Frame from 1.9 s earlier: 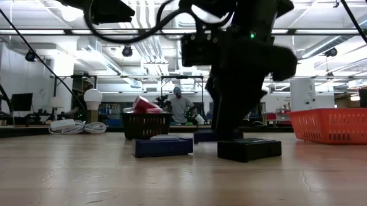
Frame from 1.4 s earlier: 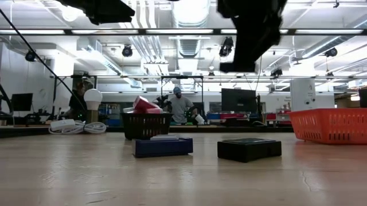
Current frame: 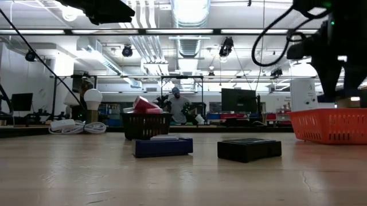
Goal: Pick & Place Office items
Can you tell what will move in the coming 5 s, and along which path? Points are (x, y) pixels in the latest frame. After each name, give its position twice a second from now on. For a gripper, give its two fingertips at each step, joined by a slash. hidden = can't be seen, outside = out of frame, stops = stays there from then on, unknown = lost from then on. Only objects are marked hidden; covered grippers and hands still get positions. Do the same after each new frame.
robot's right gripper: (331, 97)/(347, 96) (349, 125)/outside (350, 130)/outside (345, 129)/outside (310, 105)/(330, 108) (250, 46)/(253, 59) (251, 29)/(243, 45) (260, 81)/(245, 93) (251, 107)/(230, 115) (261, 134)/(237, 137) (272, 148)/(247, 148)

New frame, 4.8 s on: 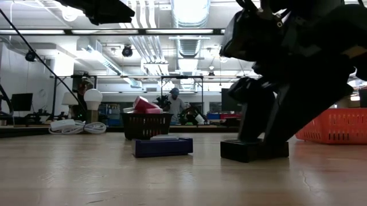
black box: (255, 150) (255, 150) (255, 149) (260, 117) (273, 75) (310, 74) (343, 108) hidden hidden hidden hidden
robot's right gripper: (267, 143)/(243, 144) (273, 153)/(251, 151) (270, 153)/(255, 152) (277, 136)/(260, 138) (263, 50)/(264, 62) (313, 72)/(328, 75) (335, 105)/(355, 106) (336, 122)/(355, 125) (333, 123)/(361, 126) (312, 103)/(335, 109) (249, 59)/(264, 75)

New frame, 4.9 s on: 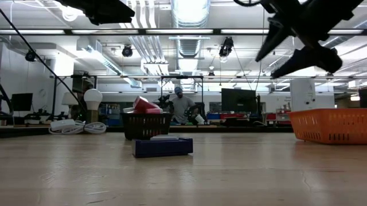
small white box: (165, 142) (165, 142) (165, 142) (165, 142) (165, 142) (165, 142) (165, 142) (165, 142) (167, 142) (211, 142) (223, 142)
robot's right gripper: (257, 61)/(273, 76) (205, 47)/(222, 66) (166, 54)/(192, 71) (156, 91)/(185, 104) (158, 112)/(189, 122) (154, 124)/(185, 136) (155, 124)/(183, 135) (138, 106)/(164, 120) (142, 121)/(169, 133) (179, 125)/(206, 131) (217, 127)/(245, 128)

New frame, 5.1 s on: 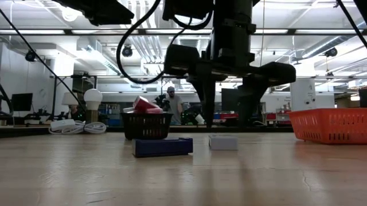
small white box: (223, 142) (223, 142) (224, 142) (227, 142) (231, 142) (247, 132) (283, 105) (311, 84) hidden hidden hidden
robot's right gripper: (213, 124)/(241, 126) (207, 130)/(237, 133) (211, 137)/(239, 139) (213, 144)/(240, 145) (218, 144)/(238, 145) (225, 128)/(244, 129) (256, 80)/(273, 80) (305, 93)/(324, 92) (321, 122)/(340, 125) (321, 122)/(343, 124) (316, 116)/(343, 119)

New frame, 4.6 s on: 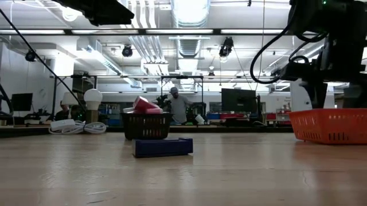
robot's right gripper: (320, 121)/(344, 124) (313, 111)/(340, 114) (303, 94)/(326, 97) (297, 88)/(319, 91) (297, 88)/(319, 91) (278, 76)/(298, 83) (266, 67)/(285, 76) stops

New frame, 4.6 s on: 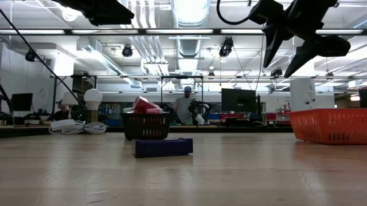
robot's right gripper: (266, 67)/(285, 76) (265, 66)/(283, 75) (261, 68)/(279, 77) (254, 64)/(272, 73) (248, 62)/(266, 70) (244, 65)/(262, 74) (234, 64)/(250, 73) (221, 60)/(235, 70) (223, 61)/(235, 70) (225, 63)/(234, 66) (213, 54)/(221, 57)

